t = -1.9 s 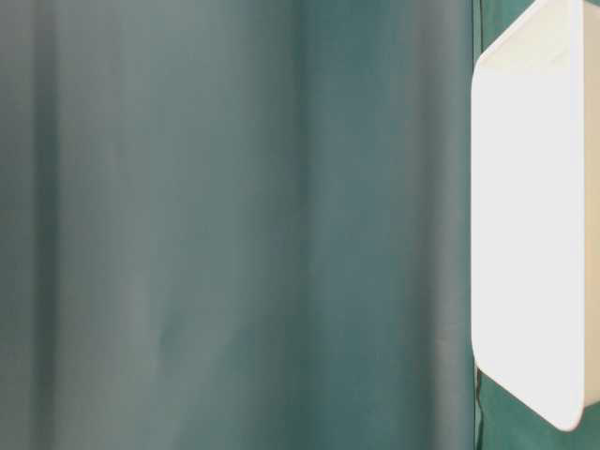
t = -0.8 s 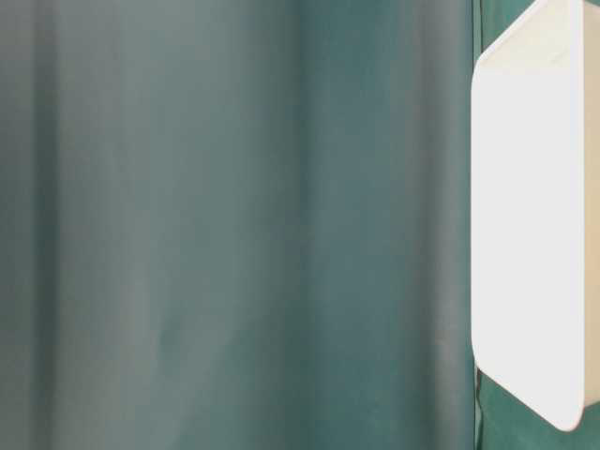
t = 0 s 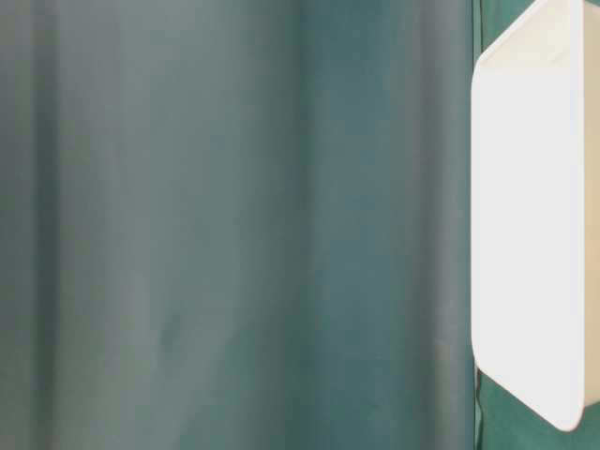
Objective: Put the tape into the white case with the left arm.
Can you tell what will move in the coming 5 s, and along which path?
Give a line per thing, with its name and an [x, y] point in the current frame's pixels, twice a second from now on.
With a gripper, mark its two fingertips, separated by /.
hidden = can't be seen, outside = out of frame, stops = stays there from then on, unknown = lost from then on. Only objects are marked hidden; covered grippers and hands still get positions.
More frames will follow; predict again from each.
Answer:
teal tape roll: hidden hidden hidden hidden [535, 396] [522, 375] [509, 347] [528, 332] [549, 320] [561, 314] [561, 314]
robot's left gripper: outside outside outside outside [530, 404]/[547, 421] [468, 353]/[479, 359] [477, 333]/[488, 336] [478, 319]/[502, 323] [465, 334]/[512, 343] [436, 391]/[486, 436] outside

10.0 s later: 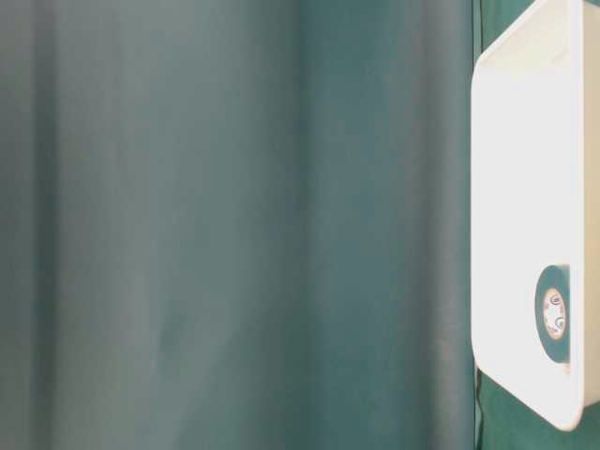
red tape roll: hidden hidden [476, 417] [474, 363] [481, 322] [501, 315] [521, 308] [529, 306] stops
robot's left gripper: outside outside [453, 436]/[465, 448] [442, 340]/[452, 340] [446, 317]/[455, 314] [451, 312]/[460, 308] [440, 318]/[477, 306] [424, 377]/[462, 376] outside outside outside

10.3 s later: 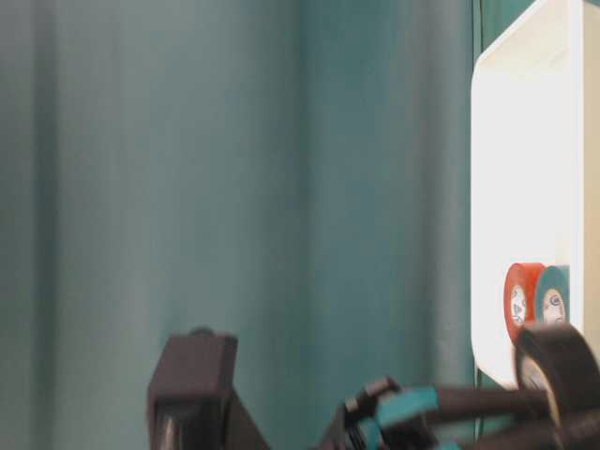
black tape roll: [560, 386] [502, 259] [491, 202] [531, 202] [564, 203] stops
robot's left gripper: [580, 407]/outside [510, 257]/[529, 267] [500, 198]/[517, 202] [513, 191]/[536, 195] [517, 200]/[570, 213] [483, 231]/[533, 250] [476, 349]/[526, 393] outside outside outside outside

